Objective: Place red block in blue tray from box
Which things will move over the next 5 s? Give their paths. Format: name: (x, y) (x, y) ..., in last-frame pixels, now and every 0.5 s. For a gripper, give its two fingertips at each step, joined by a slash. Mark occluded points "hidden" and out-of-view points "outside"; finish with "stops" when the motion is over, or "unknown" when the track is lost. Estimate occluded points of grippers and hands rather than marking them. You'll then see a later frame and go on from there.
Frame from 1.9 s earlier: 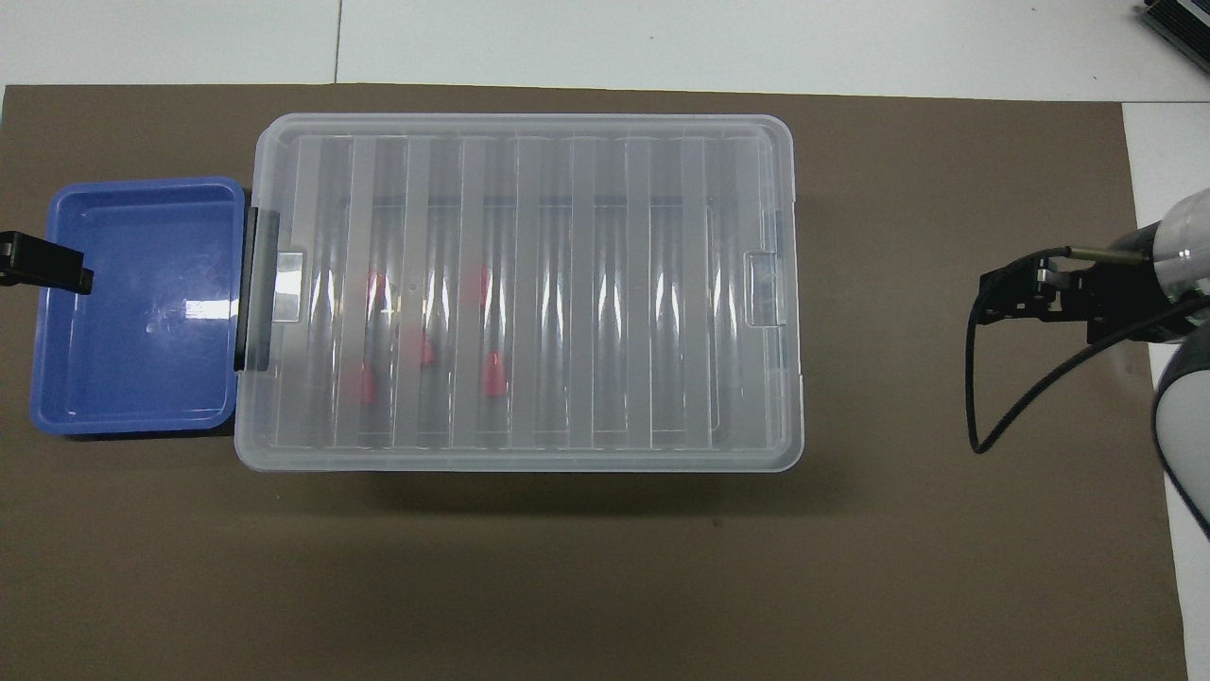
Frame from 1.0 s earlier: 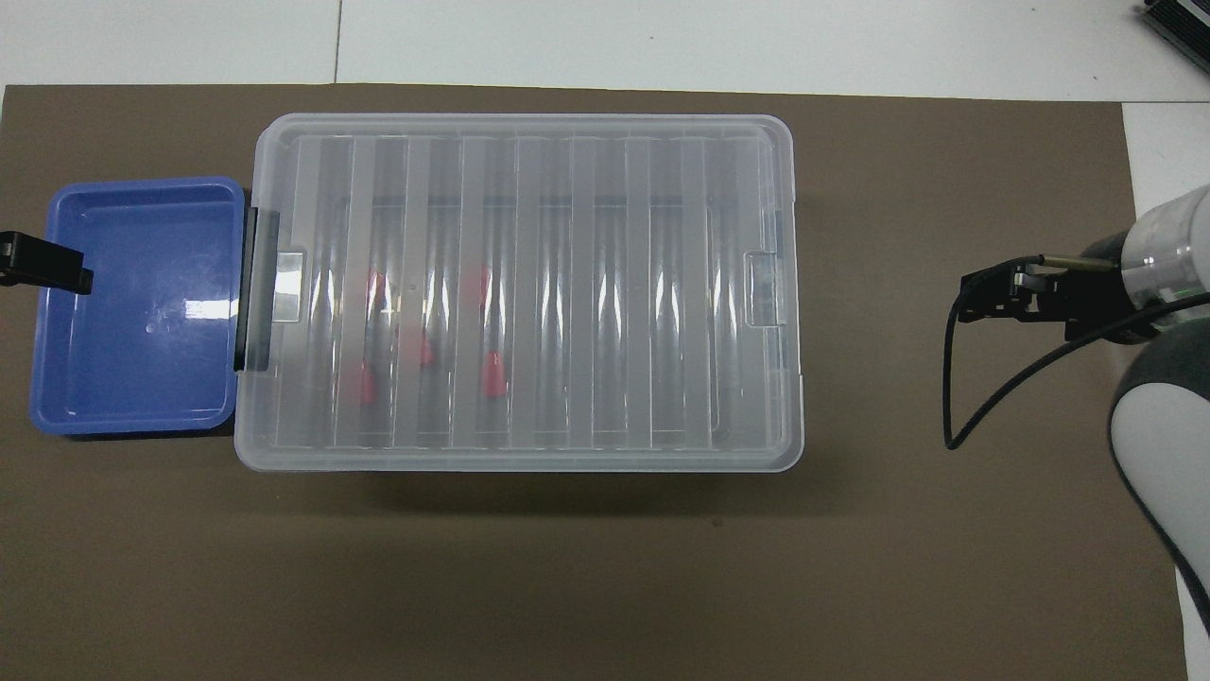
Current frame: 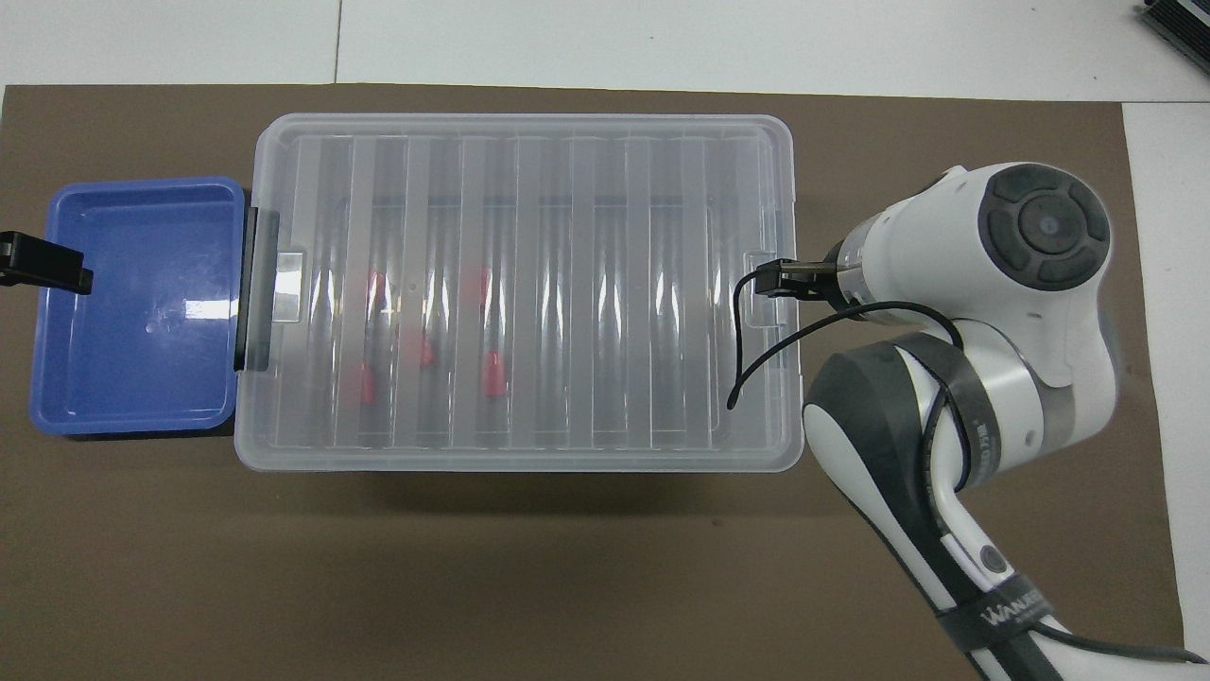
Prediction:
clear plastic box lid: (522, 289) (522, 289) (537, 289) (611, 289) (658, 289) (709, 289) (727, 289) stops
robot's left gripper: (76, 280)/outside (76, 280)/outside (76, 281)/outside (110, 278)/(5, 277) (291, 252)/(190, 271) (407, 239)/(331, 263) (403, 267)/(334, 291) (427, 315)/(360, 334) (440, 345)/(375, 361) (452, 346)/(391, 360) (438, 346)/(414, 351)
robot's right gripper: (857, 294)/(777, 287) (855, 311)/(776, 305) (890, 314)/(810, 314) (960, 308)/(880, 317) (1018, 300)/(940, 319) (1049, 298)/(973, 322) (1056, 299)/(980, 323) (1064, 300)/(988, 324) (1069, 297)/(991, 320) (1057, 306)/(967, 313) (1051, 303)/(956, 297)

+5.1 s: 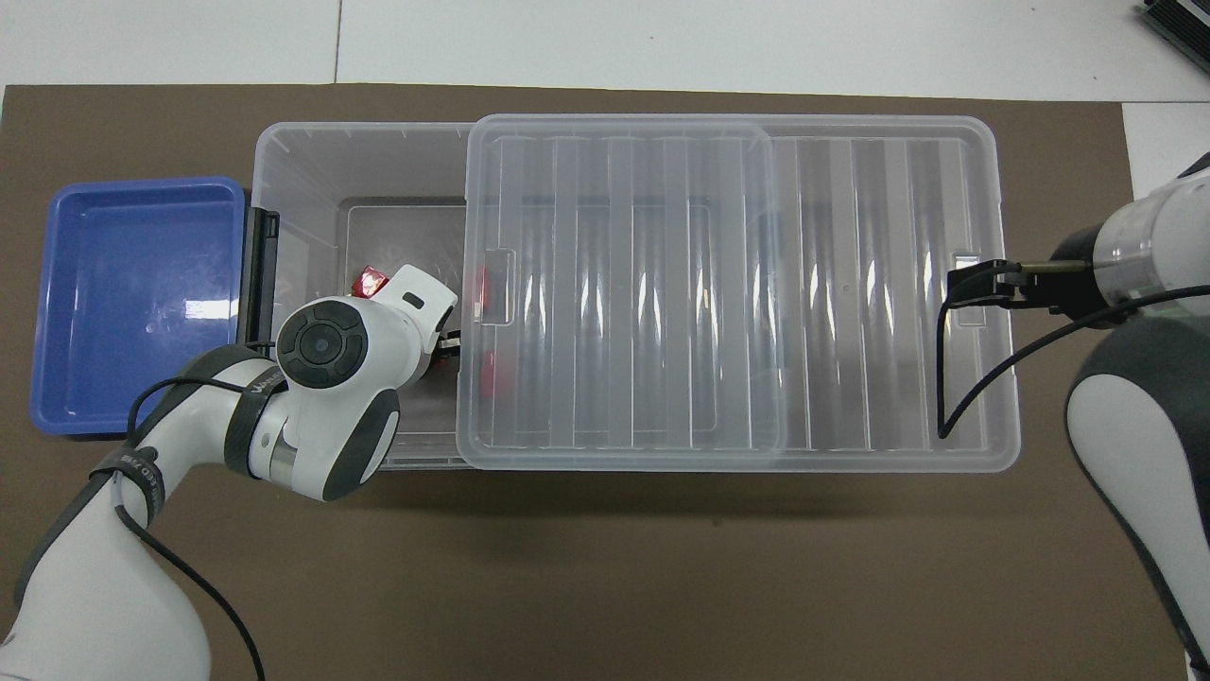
clear plastic box lid: (735, 289) (735, 289) (735, 289) (735, 289) (735, 289) (735, 289) (735, 289) (735, 289) (735, 289) (732, 289) (654, 289)
red block: hidden (422, 333) (283, 297) (168, 270) (105, 273) (150, 297) (153, 305) (159, 308) (171, 310) stops
robot's left gripper: (437, 346)/(414, 350) (424, 338)/(399, 343) (355, 300)/(325, 304) (155, 282)/(121, 280) (109, 283)/(78, 279) (158, 307)/(131, 305) (159, 313)/(132, 312) (180, 317)/(155, 316) (181, 317)/(156, 316) (194, 318)/(142, 316) (195, 303)/(124, 298)
robot's right gripper: (1059, 306)/(961, 298) (1114, 313)/(1004, 302) (1126, 317)/(1017, 304) (1131, 317)/(1022, 303) (1130, 317)/(1021, 303) (1086, 297)/(1028, 290) (1056, 279)/(1055, 279) (1047, 265)/(1046, 265) (1015, 268)/(1014, 268) (973, 268)/(972, 268) (903, 284)/(903, 284)

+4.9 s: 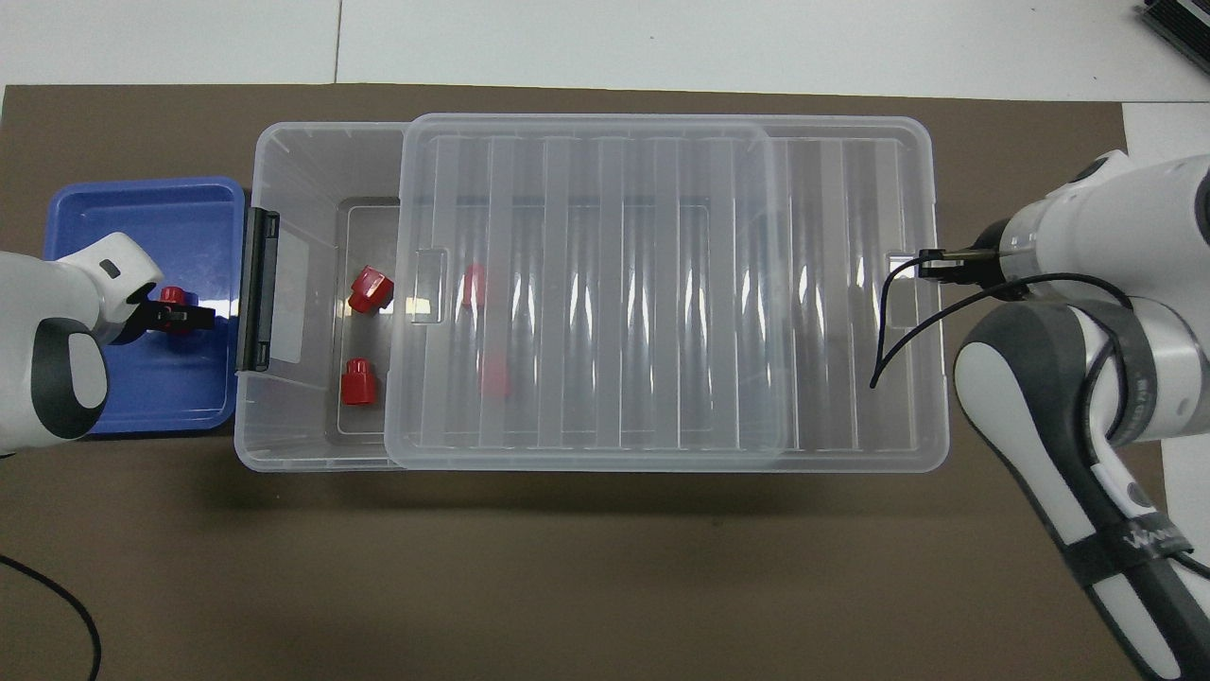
clear plastic box lid: (667, 289) (612, 289) (553, 289) (533, 289) stops
robot's left gripper: (200, 313)/(135, 310) (146, 278)/(60, 269) (119, 295)/(21, 281) (163, 322)/(72, 305) (162, 318)/(70, 301) (146, 318)/(52, 302) stops
robot's right gripper: (919, 277)/(919, 277) (872, 297)/(871, 297) (827, 308)/(826, 308) (810, 314)/(809, 314) (809, 315)/(808, 315) (808, 316)/(807, 316) (815, 313)/(814, 313) (924, 309)/(902, 308) (1051, 306)/(963, 293) (1122, 276)/(1021, 260) (1140, 313)/(1032, 297)

